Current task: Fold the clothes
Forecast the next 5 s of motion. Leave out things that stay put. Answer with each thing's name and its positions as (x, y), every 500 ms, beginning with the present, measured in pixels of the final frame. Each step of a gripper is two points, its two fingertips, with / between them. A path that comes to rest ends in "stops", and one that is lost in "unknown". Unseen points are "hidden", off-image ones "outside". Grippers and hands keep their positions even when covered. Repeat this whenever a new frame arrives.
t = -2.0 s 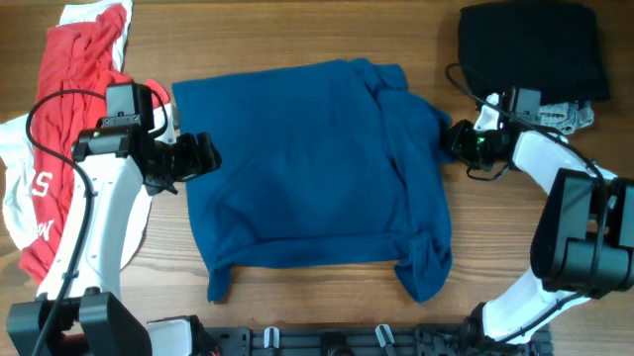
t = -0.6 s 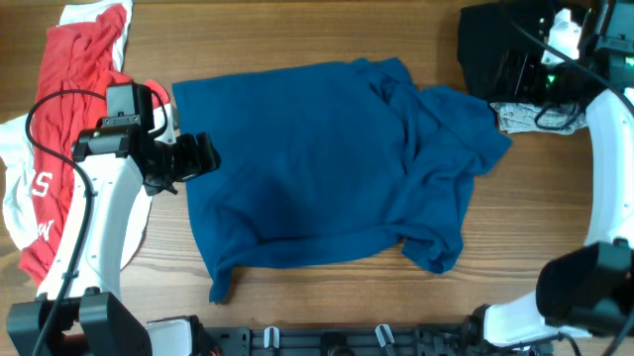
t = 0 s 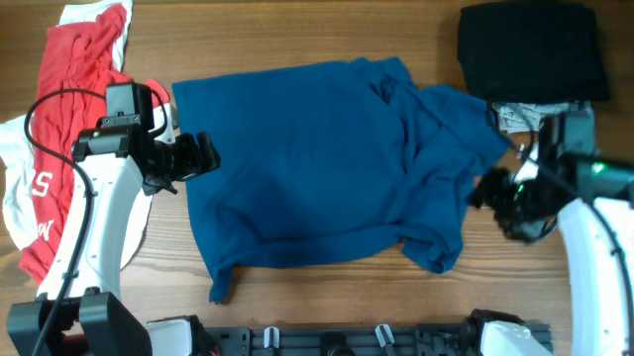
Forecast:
robot's left gripper: (173, 176)/(217, 159) (173, 174)/(217, 158) (173, 174)/(217, 157) (173, 175)/(217, 157) (173, 175)/(217, 158) (173, 175)/(217, 158) (173, 173)/(217, 156) (168, 123)/(212, 108) (170, 83)/(212, 68) (191, 94)/(235, 82) (180, 106)/(226, 94)
robot's right gripper: (469, 204)/(497, 224) (441, 247)/(453, 258) (432, 247)/(449, 265) (470, 216)/(501, 253) (447, 230)/(459, 240) (428, 255)/(434, 261) (408, 274)/(416, 279) (399, 128)/(436, 140) (384, 53)/(418, 52) (427, 107)/(430, 107) (423, 106)/(425, 106)

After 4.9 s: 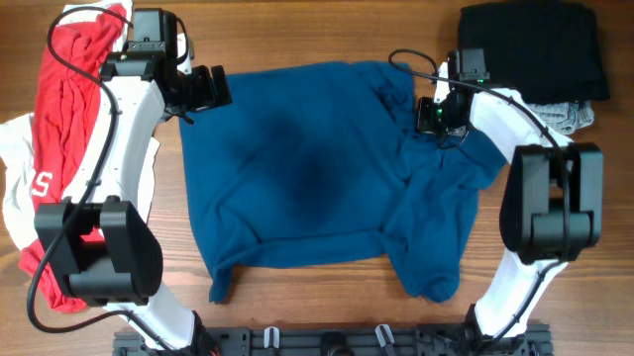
blue shirt: (329, 168) (329, 168) (329, 168) (329, 168) (331, 163) (332, 162) (332, 164) (332, 164) (329, 160) (324, 152) (322, 152)
robot's left gripper: (181, 106)/(227, 94) (179, 106)/(225, 94) (179, 111)/(226, 99) (179, 111)/(226, 99) (179, 111)/(226, 99) (179, 110)/(226, 98) (177, 99)/(222, 89) (191, 93)/(195, 92) (193, 87)/(193, 87) (175, 52)/(175, 52) (142, 34)/(160, 31)
robot's right gripper: (422, 126)/(422, 126) (417, 41)/(431, 43) (397, 70)/(416, 72) (405, 60)/(406, 60) (426, 3)/(428, 4) outside (423, 17)/(466, 27) (405, 38)/(421, 41) (405, 42)/(421, 45) (402, 53)/(426, 57) (393, 48)/(436, 55)

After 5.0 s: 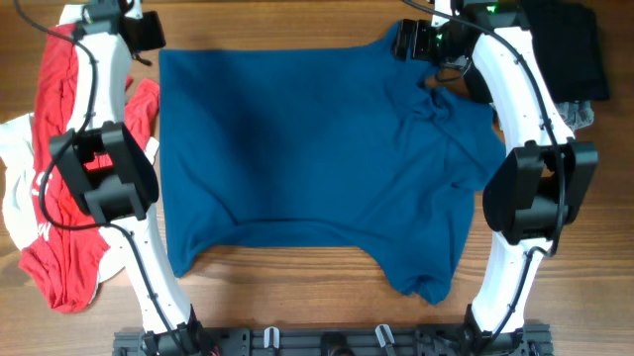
robot's left gripper: (142, 34)/(160, 31) (97, 45)/(132, 30) (119, 145)/(154, 126) (180, 252)/(206, 227) (192, 277)/(216, 235) (196, 273)/(206, 239) (186, 278)/(191, 250) (170, 258)/(170, 258) (153, 212)/(153, 212) (162, 252)/(174, 232) (180, 279)/(197, 237)
robot's right gripper: (393, 48)/(436, 55) (419, 25)/(474, 22) (432, 106)/(487, 117) (408, 131)/(455, 143) (405, 131)/(450, 143) (405, 130)/(450, 142) (404, 130)/(450, 142) (407, 129)/(446, 141) (415, 173)/(446, 182) (393, 180)/(433, 187) (392, 180)/(434, 186)

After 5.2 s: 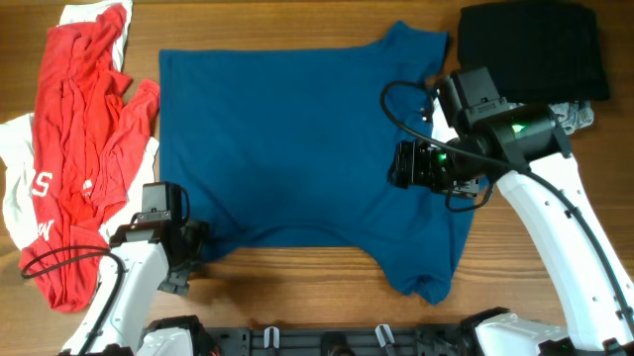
robot's left gripper: (181, 280)/(197, 238) (174, 257)/(175, 253) (182, 231)/(182, 230) (183, 225)/(183, 224) (180, 213)/(180, 213) (155, 183)/(155, 182) (131, 175)/(131, 175) (130, 173)/(130, 173) (131, 175)/(131, 174) (145, 165)/(145, 165) (143, 188)/(143, 188)
robot's right gripper: (391, 178)/(433, 185) (387, 174)/(429, 181) (385, 167)/(426, 174) (399, 182)/(442, 194) (403, 222)/(446, 241) (369, 270)/(402, 280) (380, 285)/(407, 296) (387, 291)/(408, 301) (404, 295)/(405, 295) (436, 237)/(437, 238) (474, 240)/(475, 240)

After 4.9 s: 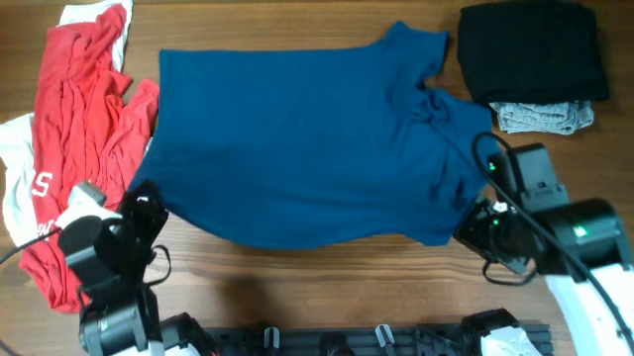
robot's left gripper: (147, 185)/(147, 185) (129, 204)/(129, 204) (112, 188)/(112, 188) (135, 157)/(135, 157) (137, 150)/(137, 149) (116, 157)/(147, 122) (99, 64)/(149, 41) (131, 59)/(173, 43) (143, 63)/(182, 53) (154, 68)/(186, 61) (172, 67)/(172, 67)
robot's right gripper: (470, 236)/(470, 236) (484, 239)/(484, 240) (457, 187)/(458, 187) (434, 163)/(435, 164) (427, 158)/(427, 158) (405, 134)/(442, 140) (401, 79)/(444, 79) (401, 75)/(444, 72) (399, 83)/(442, 80) stops

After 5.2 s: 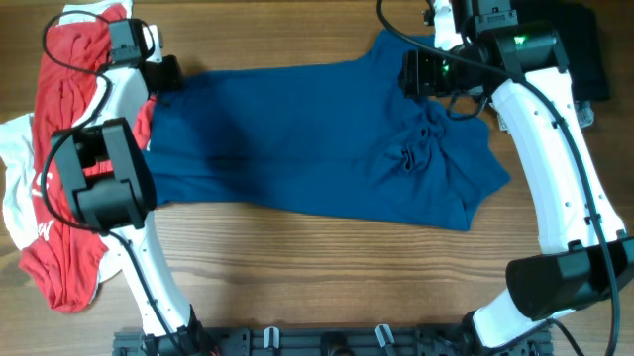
blue shirt: (326, 138) (325, 136) (325, 136) (325, 136) (325, 136) (325, 136) (323, 147) (328, 163) (334, 172) stops
robot's left gripper: (173, 76)/(173, 76) (154, 50)/(154, 50) (153, 58)/(153, 58) (153, 58)/(153, 58) (150, 59)/(150, 59) (147, 55)/(147, 55) (120, 51)/(120, 51) (124, 115)/(124, 115) (128, 176)/(167, 160) (125, 161)/(170, 141) (119, 172)/(159, 144)
robot's right gripper: (401, 79)/(439, 77) (393, 43)/(433, 39) (433, 30)/(462, 40) (422, 27)/(445, 35) (424, 34)/(435, 38) (430, 31)/(430, 31) (464, 18)/(465, 18) (466, 108)/(467, 108) (451, 150)/(463, 154) (483, 136)/(513, 148) (419, 128)/(419, 128)

